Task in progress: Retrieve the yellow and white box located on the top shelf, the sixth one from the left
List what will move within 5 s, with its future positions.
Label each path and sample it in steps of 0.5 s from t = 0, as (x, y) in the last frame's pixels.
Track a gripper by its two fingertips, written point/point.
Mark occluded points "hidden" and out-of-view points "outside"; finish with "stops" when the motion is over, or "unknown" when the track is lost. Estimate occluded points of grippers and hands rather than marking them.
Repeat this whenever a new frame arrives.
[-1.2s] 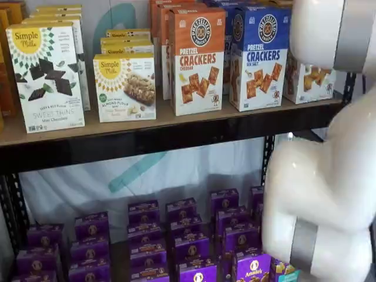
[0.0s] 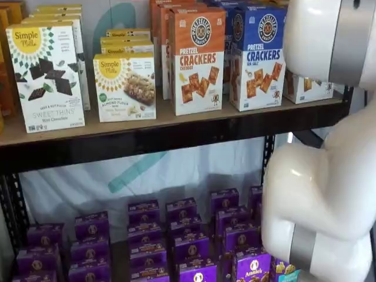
robot gripper: (308, 60)/(358, 56) (307, 55)/(355, 51) (306, 49)/(352, 46) (305, 45)/(349, 43) (304, 43)/(347, 40) (303, 40)/(345, 38) (303, 39)/(344, 36) stops

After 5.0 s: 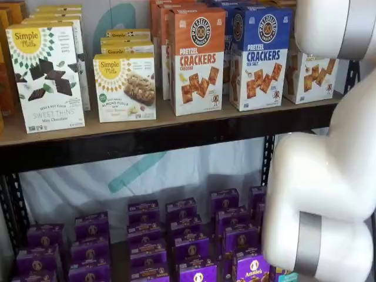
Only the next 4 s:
yellow and white pretzel cracker box: (313, 54) (314, 53) (314, 53) (314, 53) (315, 53) (315, 53) (317, 53) (322, 59) (325, 66)
robot gripper: (304, 38)/(342, 35) (305, 37)/(343, 34) (305, 37)/(343, 34) (305, 37)/(343, 34) (305, 37)/(344, 34) (306, 36)/(344, 33) (308, 38)/(347, 35) (313, 44)/(354, 41) (316, 51)/(359, 48)

